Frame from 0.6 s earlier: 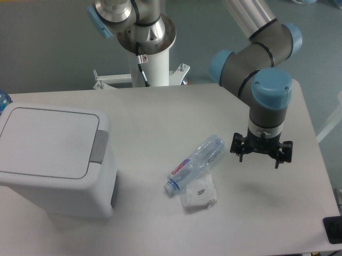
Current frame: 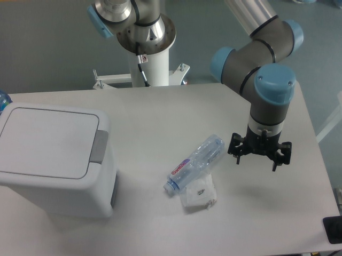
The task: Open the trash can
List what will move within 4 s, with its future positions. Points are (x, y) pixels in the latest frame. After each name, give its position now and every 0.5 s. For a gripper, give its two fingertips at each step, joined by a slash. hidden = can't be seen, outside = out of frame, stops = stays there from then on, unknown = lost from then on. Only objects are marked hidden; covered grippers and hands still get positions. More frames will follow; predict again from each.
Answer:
white trash can lid: (47, 142) (47, 142) (47, 142) (47, 142) (47, 142) (47, 141) (42, 138) (5, 126) (5, 129)
gripper: (277, 168)/(243, 162) (265, 170)/(228, 168) (210, 167)/(169, 164) (153, 163)/(111, 154) (144, 161)/(104, 152) (143, 160)/(103, 151) (143, 161)/(103, 151) (146, 160)/(107, 151) (198, 158)/(156, 152)

